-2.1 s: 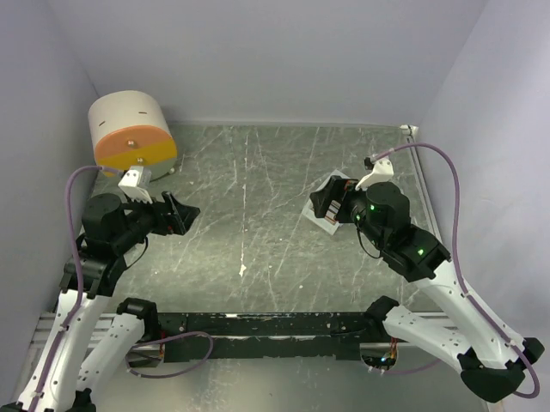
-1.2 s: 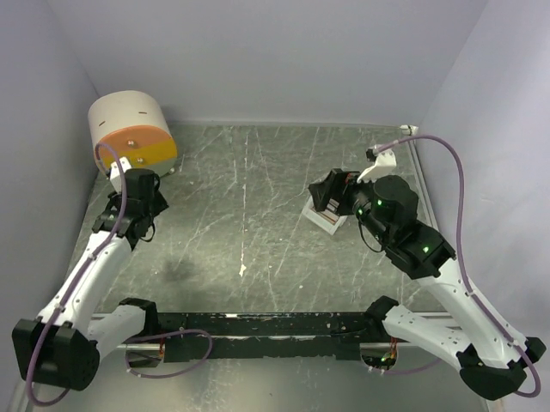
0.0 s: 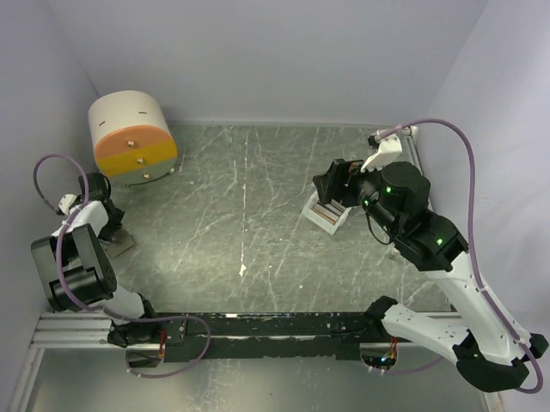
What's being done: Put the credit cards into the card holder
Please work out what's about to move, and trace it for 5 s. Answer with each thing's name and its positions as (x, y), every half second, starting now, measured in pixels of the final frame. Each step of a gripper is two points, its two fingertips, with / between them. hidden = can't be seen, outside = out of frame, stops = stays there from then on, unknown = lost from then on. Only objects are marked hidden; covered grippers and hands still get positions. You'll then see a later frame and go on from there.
grey card holder with blue sleeves: (118, 241) (124, 243) (165, 243) (207, 248) (234, 253) (234, 253) (234, 253) (235, 253) (236, 252) (236, 252) (243, 251)
robot's left gripper: (109, 242)/(116, 226) (118, 244)/(127, 226) (160, 243)/(171, 228) (207, 243)/(222, 230) (230, 239)/(250, 232) (227, 237)/(240, 237) (230, 245)/(240, 246) (236, 244)/(238, 244) (230, 245)/(238, 246) (230, 249)/(238, 250) (237, 252)/(237, 252)
robot's right gripper: (316, 177)/(350, 172) (324, 183)/(359, 179) (335, 192)/(371, 189) (328, 201)/(362, 199) (321, 211)/(353, 209) (314, 220)/(344, 220) (314, 221)/(343, 222) (298, 225)/(326, 226) (299, 223)/(325, 224) (297, 226)/(323, 227) (285, 231)/(305, 233)

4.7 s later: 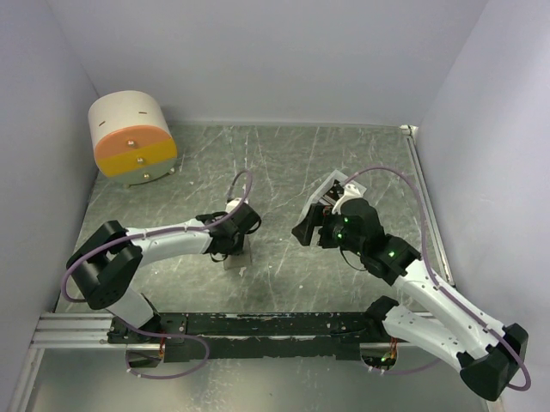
grey card holder with blue sleeves: (236, 252) (247, 251) (255, 250) (255, 250) (256, 250) (256, 250) (259, 255) (261, 257) stops
robot's left gripper: (233, 249)/(236, 250) (238, 255)/(238, 255) (248, 245)/(248, 245) (248, 246)/(248, 246) (248, 246)/(248, 246) (248, 246)/(248, 246) (230, 251)/(233, 250) (220, 257)/(237, 253) (226, 251)/(243, 249) (229, 252)/(243, 249) (232, 249)/(244, 249)
robot's right gripper: (294, 230)/(319, 230) (281, 235)/(299, 237) (274, 250)/(292, 249) (258, 256)/(277, 250) (256, 254)/(272, 249) (261, 253)/(267, 251) (280, 254)/(281, 254) (281, 258)/(283, 258) stops

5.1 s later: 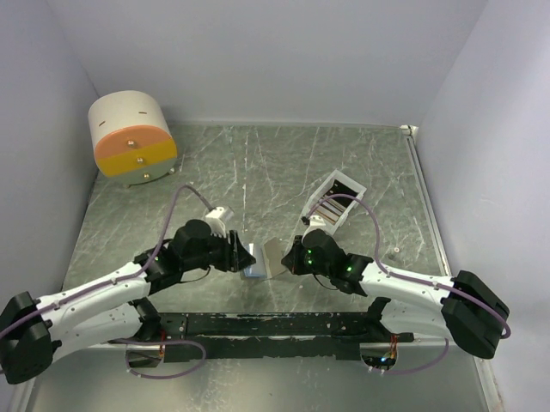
robot's left gripper: (245, 257)/(255, 259) (248, 266)/(257, 268) (229, 261)/(241, 261) (225, 267)/(241, 266) (232, 266)/(247, 265) (236, 266)/(250, 265) (236, 266)/(250, 265) (239, 267)/(246, 267) (243, 265)/(252, 265) (245, 259)/(256, 260) (240, 260)/(252, 261)

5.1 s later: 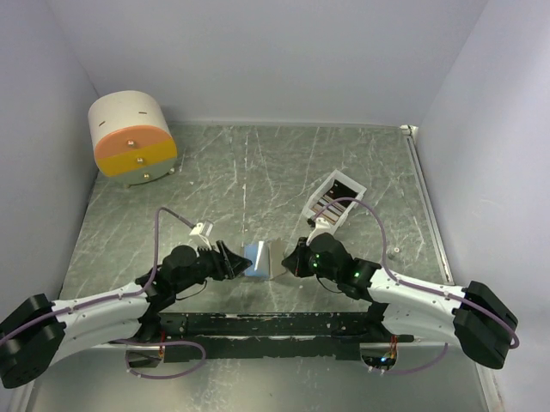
robot's left gripper: (239, 261)/(251, 262) (232, 269)/(246, 268) (235, 270)/(249, 268) (240, 268)/(251, 267) (246, 267)/(249, 267) (248, 266)/(248, 266) (245, 267)/(245, 267) (243, 270)/(243, 270) (240, 270)/(240, 270) stops
robot's right gripper: (283, 262)/(284, 262) (287, 263)/(288, 263) (289, 266)/(290, 266) (290, 267)/(291, 267) (291, 267)/(292, 267) (283, 256)/(291, 256) (263, 254)/(276, 255) (249, 256)/(263, 257) (258, 257)/(270, 258) (273, 253)/(283, 254) (247, 251)/(258, 252)

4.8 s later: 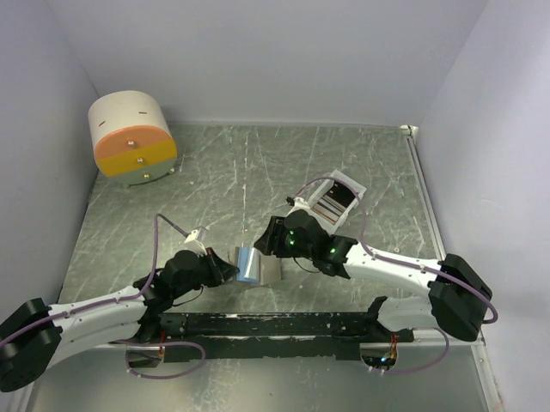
robot's right gripper: (256, 244)/(267, 245) (242, 254)/(253, 255) (243, 257)/(252, 257) (250, 257)/(259, 257) (252, 259)/(261, 258) (252, 259)/(260, 258) (253, 258)/(261, 258) (248, 251)/(258, 251) (239, 255)/(251, 255) (240, 256)/(252, 256) (252, 254)/(266, 253)

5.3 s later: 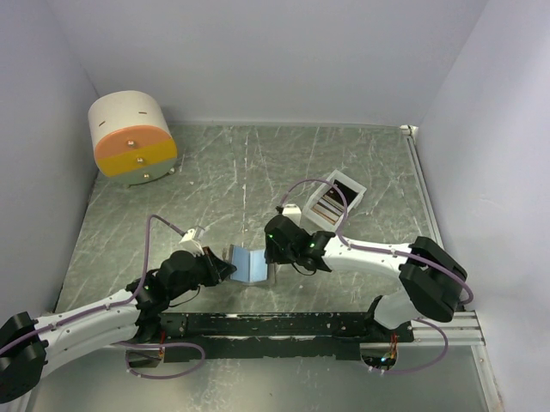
robot's right gripper: (266, 255)/(280, 254) (260, 245)/(271, 244) (255, 262)/(263, 260) (259, 253)/(268, 250) (297, 200)/(309, 196) (324, 193)/(338, 186) (325, 198)/(336, 189) (328, 201)/(337, 194) (331, 201)/(335, 197) (335, 197)/(336, 196) (336, 198)/(337, 197)

